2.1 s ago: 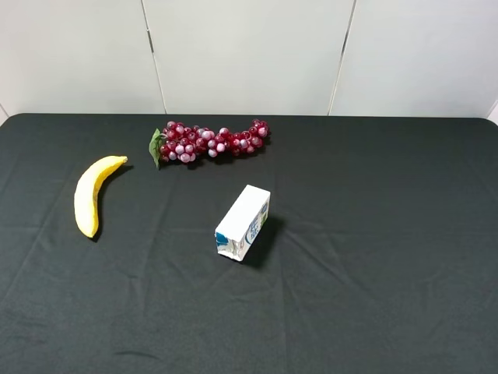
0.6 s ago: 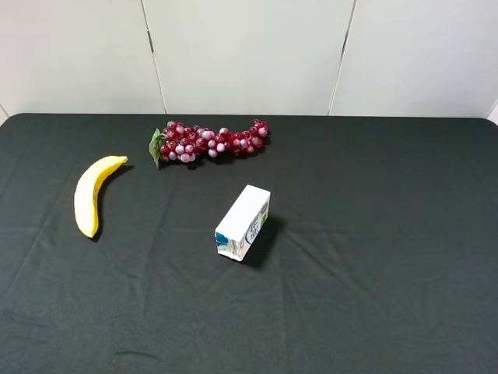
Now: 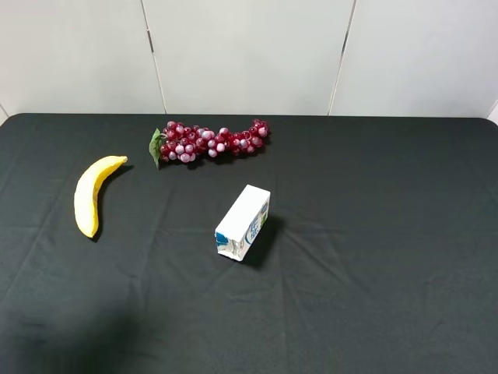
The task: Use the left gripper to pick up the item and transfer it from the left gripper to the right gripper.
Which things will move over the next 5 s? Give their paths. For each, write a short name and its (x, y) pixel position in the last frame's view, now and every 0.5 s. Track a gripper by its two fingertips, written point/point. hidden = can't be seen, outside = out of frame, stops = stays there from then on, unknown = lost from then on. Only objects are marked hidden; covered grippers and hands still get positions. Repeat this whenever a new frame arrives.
yellow banana: (91, 189) (91, 189) (91, 189) (91, 189) (96, 189) (94, 186) (79, 174) (59, 153) (80, 135) (146, 133) (238, 140)
left gripper: outside (2, 208)/(66, 192) (50, 235)/(113, 221) (66, 232)/(112, 221) (78, 230)/(100, 224) (73, 228)/(96, 223) (45, 217)/(69, 215) (12, 198)/(34, 199) (30, 179)/(49, 182) (94, 170)/(108, 177) (181, 164)/(190, 174)

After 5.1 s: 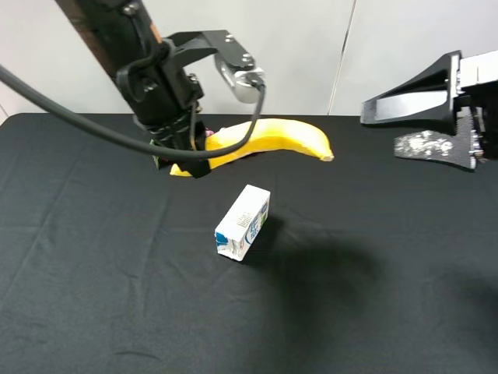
yellow banana: (253, 141) (287, 142) (313, 134) (327, 128) (327, 127) (326, 126) (326, 126) (327, 127) (327, 128) (329, 130) (332, 138)
left gripper: (195, 163)/(203, 174) (222, 167)/(231, 177) (240, 168)/(255, 170) (254, 168)/(270, 165) (252, 166)/(273, 166) (250, 161)/(281, 169) (250, 157)/(286, 167) (254, 149)/(288, 160) (224, 123)/(256, 133) (126, 61)/(156, 69) outside
right gripper: (362, 114)/(395, 147) (346, 96)/(375, 133) (340, 104)/(368, 140) (340, 107)/(362, 139) (346, 109)/(355, 126) (346, 109)/(355, 125) (346, 109)/(355, 126) (347, 111)/(355, 126) (347, 112)/(356, 128) (348, 114)/(356, 130) (349, 124)/(359, 138)

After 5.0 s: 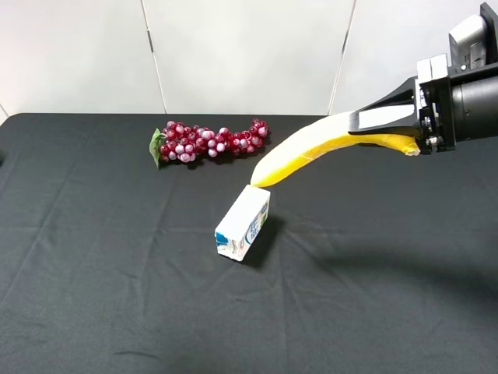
yellow banana: (331, 137) (333, 142) (339, 152) (342, 154) (352, 143) (382, 136) (395, 169) (396, 173) (395, 184) (390, 199) (391, 199)
right gripper: (349, 124)/(359, 138) (350, 129)/(360, 142) (353, 139)/(363, 150) (354, 142)/(366, 155) (367, 130)/(379, 148) (398, 121)/(411, 140) (408, 156)/(423, 173) (410, 159)/(422, 179) (408, 169)/(419, 189) (401, 182)/(414, 204) (396, 173)/(420, 210)

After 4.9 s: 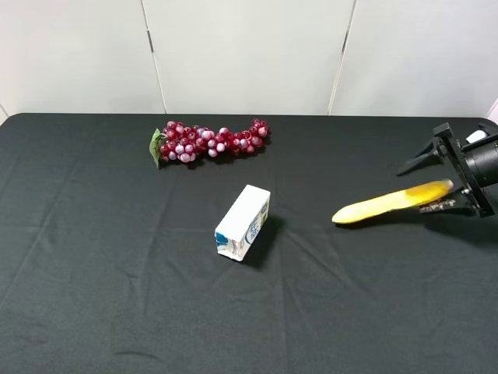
yellow banana: (393, 202) (379, 188) stops
right gripper: (397, 174)/(419, 210) (395, 168)/(422, 211) (435, 129)/(454, 168) (474, 90)/(486, 125) outside outside outside outside outside outside outside

